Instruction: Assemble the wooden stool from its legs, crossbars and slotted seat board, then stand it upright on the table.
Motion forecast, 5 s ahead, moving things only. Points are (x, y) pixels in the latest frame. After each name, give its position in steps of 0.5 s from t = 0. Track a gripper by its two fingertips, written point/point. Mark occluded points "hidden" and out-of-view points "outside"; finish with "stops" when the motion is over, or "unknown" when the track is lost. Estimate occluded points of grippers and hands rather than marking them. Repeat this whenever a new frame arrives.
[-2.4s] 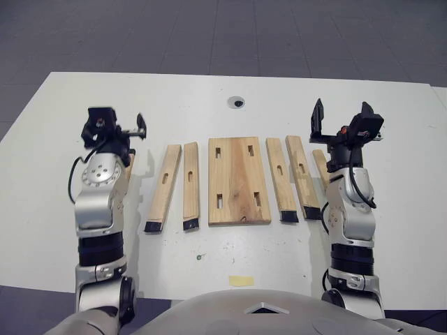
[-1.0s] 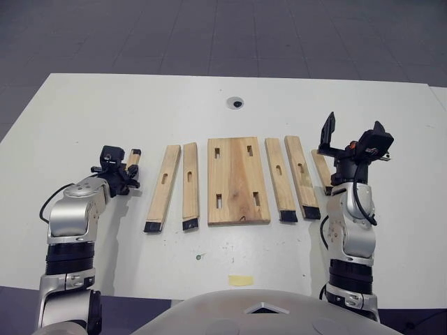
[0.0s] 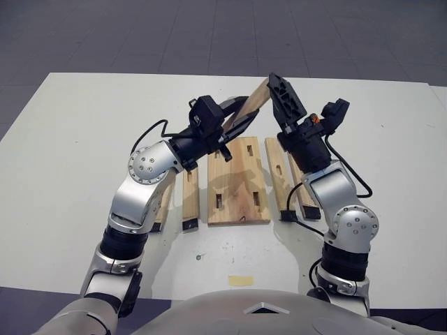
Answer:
short wooden crossbar with black ends: (247, 111) (247, 124) (249, 126) (281, 139) (304, 150) (301, 153) (295, 152) (292, 150) (291, 150) stops
left gripper: (249, 97)/(259, 110) (248, 113)/(257, 125) (250, 116)/(259, 128) (207, 103)/(230, 117) (171, 94)/(206, 109) (168, 95)/(205, 111) (170, 97)/(207, 114) (170, 98)/(207, 116) (168, 98)/(206, 116) (167, 99)/(205, 117) (170, 101)/(207, 117)
right gripper: (271, 73)/(276, 82) (251, 94)/(261, 105) (252, 103)/(260, 111) (286, 120)/(295, 125) (309, 134)/(320, 137) (303, 137)/(315, 138) (294, 135)/(304, 135) (289, 134)/(301, 132) (288, 132)/(303, 130) (286, 129)/(305, 126) (280, 81)/(318, 72)

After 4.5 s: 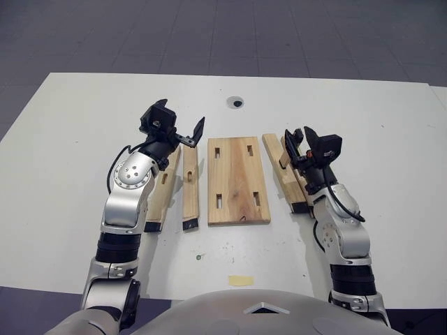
short wooden crossbar with black ends: (290, 149) (288, 151) (288, 149) (281, 153) (252, 167) (252, 167) (252, 167) (251, 167) (256, 148) (276, 91) (255, 102)
wooden leg with slot: (285, 173) (285, 173) (285, 173) (284, 173) (279, 173) (279, 173) (279, 173) (277, 172) (280, 153) (288, 98) (244, 87)
left gripper: (167, 99)/(205, 117) (170, 101)/(207, 117) (170, 101)/(207, 117) (170, 103)/(208, 117) (169, 109)/(207, 122) (163, 116)/(200, 128) (161, 124)/(197, 136) (164, 129)/(200, 142) (159, 120)/(195, 129) (174, 80)/(194, 79) (208, 61)/(220, 29)
right gripper: (286, 129)/(305, 126) (280, 81)/(318, 72) (269, 79)/(311, 69) (259, 94)/(295, 91) (263, 94)/(293, 99) (268, 146)/(297, 144) (271, 183)/(297, 179) (273, 194)/(294, 191) (282, 176)/(298, 176) (293, 138)/(310, 141) (267, 149)/(285, 146)

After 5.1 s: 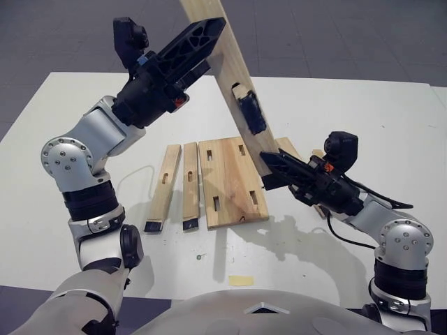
short wooden crossbar with black ends: (249, 108) (235, 126) (241, 126) (224, 123) (206, 120) (205, 121) (209, 124) (212, 116) (235, 108) (190, 121) (188, 137)
slotted wooden seat board: (232, 182) (232, 182) (232, 182) (221, 183) (210, 185) (207, 185) (207, 185) (206, 179) (219, 177) stops
wooden leg with slot: (163, 188) (163, 188) (163, 188) (157, 186) (151, 184) stops
wooden leg with slot: (191, 186) (191, 186) (191, 186) (181, 184) (170, 183) stops
wooden leg with slot: (233, 87) (230, 107) (229, 97) (202, 101) (176, 106) (174, 113) (178, 121) (180, 111) (203, 105) (159, 120) (158, 139)
left gripper: (214, 59)/(226, 20) (221, 38)/(223, 25) (223, 24)/(229, 7) (191, 42)/(201, 31) (159, 60)/(173, 56) (152, 71)/(167, 68) (151, 80)/(166, 77) (155, 70)/(172, 65) (182, 62)/(198, 57) (129, 76)/(144, 69) (127, 98)/(143, 92)
right gripper: (260, 154)/(279, 149) (254, 164)/(272, 158) (252, 160)/(270, 154) (247, 173)/(268, 159) (242, 187)/(265, 164) (240, 176)/(265, 155) (238, 158)/(266, 142) (237, 161)/(265, 147) (235, 159)/(263, 145) (239, 168)/(268, 155) (244, 169)/(272, 158)

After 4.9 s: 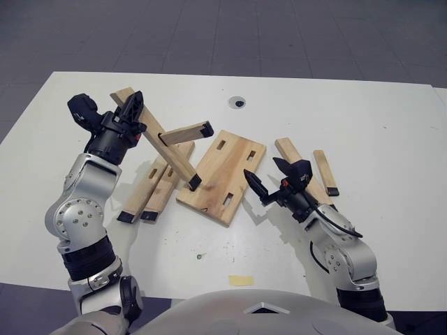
short wooden crossbar with black ends: (186, 134) (196, 150) (200, 170) (204, 173) (207, 166) (210, 158) stops
slotted wooden seat board: (221, 177) (220, 177) (219, 178) (220, 176) (223, 171) (226, 165) stops
wooden leg with slot: (148, 182) (147, 183) (147, 183) (147, 183) (147, 183) (147, 183) (147, 183) (141, 180) (135, 175) (134, 163) (155, 128)
wooden leg with slot: (157, 138) (160, 140) (164, 155) (168, 156) (171, 147) (173, 138) stops
left gripper: (126, 98)/(141, 91) (132, 101)/(152, 95) (138, 126)/(159, 121) (143, 106)/(170, 107) (148, 58)/(184, 67) (153, 10)/(198, 26) (108, 130)/(141, 138) (123, 165)/(152, 184) (118, 172)/(139, 193) (118, 163)/(134, 178) (139, 135)/(154, 146)
right gripper: (244, 169)/(272, 158) (243, 170)/(272, 157) (243, 171)/(272, 158) (242, 171)/(271, 157) (239, 169)/(269, 155) (237, 167)/(267, 153) (242, 167)/(270, 154) (244, 169)/(273, 158) (242, 167)/(272, 156) (248, 159)/(279, 149) (271, 112)/(299, 113)

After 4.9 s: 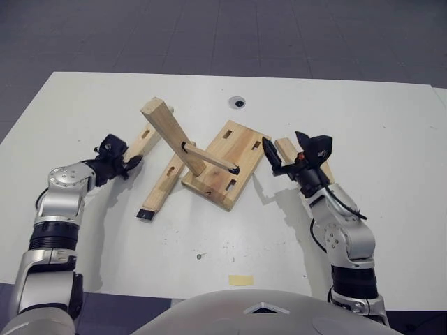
short wooden crossbar with black ends: (211, 158) (216, 166) (227, 171) (234, 175) (233, 176) (232, 177) (232, 177) (234, 180) (243, 159) (253, 132) (253, 131)
slotted wooden seat board: (227, 165) (227, 167) (230, 169) (231, 171) (230, 171) (230, 172) (230, 172) (230, 174) (231, 163) (233, 148) (233, 148)
wooden leg with slot: (142, 141) (210, 75) (239, 87) (261, 91) (274, 85) (293, 82) (320, 95) (319, 103) (313, 103) (309, 103) (290, 111)
wooden leg with slot: (175, 138) (175, 149) (184, 160) (188, 166) (186, 167) (185, 168) (185, 168) (186, 175) (202, 161) (221, 142) (223, 142)
left gripper: (126, 147)/(142, 156) (189, 89)/(203, 104) (212, 99)/(224, 116) (218, 95)/(232, 115) (199, 70)/(219, 93) (170, 37)/(198, 61) (191, 104)/(206, 148) (199, 148)/(203, 180) (213, 133)/(220, 157) (232, 107)/(244, 126) (233, 106)/(246, 125)
right gripper: (263, 137)/(295, 131) (306, 15)/(312, 38) (292, 20)/(297, 40) (291, 28)/(296, 45) (312, 43)/(314, 56) (337, 58)/(336, 69) (363, 72)/(360, 84) (359, 79)/(357, 91) (341, 79)/(348, 85) (322, 77)/(339, 77) (292, 91)/(311, 89)

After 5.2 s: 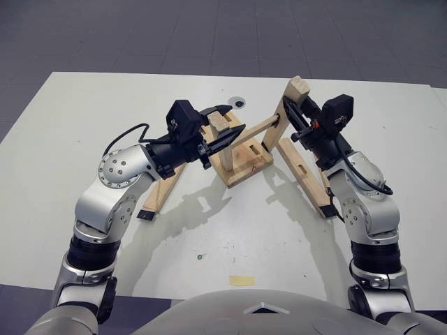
short wooden crossbar with black ends: (254, 131) (253, 132) (251, 133) (249, 134) (247, 135) (247, 136) (249, 140) (251, 143) (252, 147) (253, 147) (247, 151)
slotted wooden seat board: (233, 148) (233, 148) (231, 147) (229, 147) (227, 147) (228, 149) (228, 152) (228, 155) (228, 158) (228, 160) (225, 161)
wooden leg with slot: (285, 115) (284, 109) (282, 111) (280, 113) (278, 115) (277, 118) (278, 120) (280, 122) (282, 124) (283, 124) (279, 128)
wooden leg with slot: (166, 181) (166, 181) (165, 181) (165, 182) (164, 182) (165, 183) (163, 183) (161, 184) stops
wooden leg with slot: (223, 142) (223, 142) (221, 142) (218, 143) (216, 144) (218, 146) (220, 150) (222, 155) (224, 160) (224, 161) (213, 162)
left gripper: (233, 107)/(246, 125) (234, 107)/(247, 125) (230, 108)/(243, 126) (227, 109)/(240, 127) (225, 110)/(237, 128) (228, 113)/(240, 131) (230, 120)/(243, 142) (232, 128)/(246, 155) (234, 137)/(249, 168) (232, 112)/(256, 157) (234, 104)/(259, 150)
right gripper: (283, 96)/(302, 94) (281, 88)/(302, 85) (282, 90)/(302, 88) (282, 92)/(302, 91) (283, 96)/(301, 94) (281, 103)/(300, 98) (281, 95)/(300, 90) (282, 83)/(301, 79) (282, 71)/(302, 68) outside (272, 47)/(307, 45)

